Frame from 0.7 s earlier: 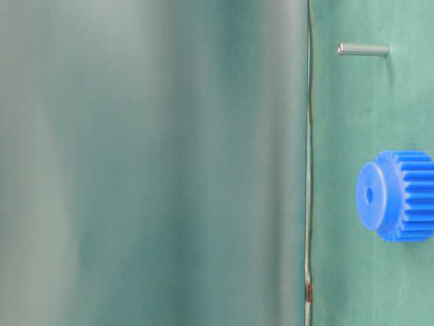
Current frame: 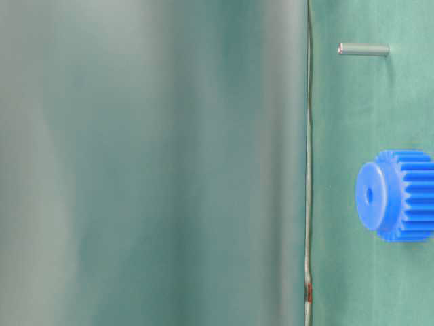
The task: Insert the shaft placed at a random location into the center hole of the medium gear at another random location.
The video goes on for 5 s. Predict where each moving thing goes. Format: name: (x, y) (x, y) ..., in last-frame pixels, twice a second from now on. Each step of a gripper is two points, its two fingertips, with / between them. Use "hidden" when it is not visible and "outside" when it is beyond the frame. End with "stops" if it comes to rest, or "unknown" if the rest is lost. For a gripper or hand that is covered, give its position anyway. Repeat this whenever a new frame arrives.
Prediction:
metal shaft: (363, 50) (363, 50) (363, 50) (363, 50) (363, 50) (351, 49) (322, 49) (306, 66) (304, 146) (316, 187) (341, 193)
black robot gripper: outside outside (301, 53)/(288, 48) (317, 55)/(308, 51) (333, 58)/(327, 53) (329, 59)/(326, 55) (299, 59)/(297, 55) (282, 77)/(280, 73) (279, 157)/(277, 153) (289, 199)/(287, 195) (314, 206)/(311, 201)

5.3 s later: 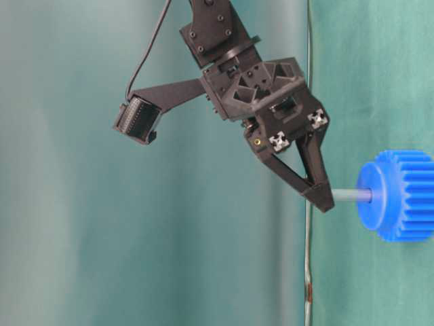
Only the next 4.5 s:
metal shaft: (355, 196) (383, 196) (389, 196) stops
black robot gripper: (328, 209)/(325, 204) (359, 211)/(355, 206) (369, 215)/(358, 205) (374, 219)/(354, 203) (344, 221)/(322, 203) (267, 198)/(251, 183) (225, 171)/(214, 159) outside outside outside

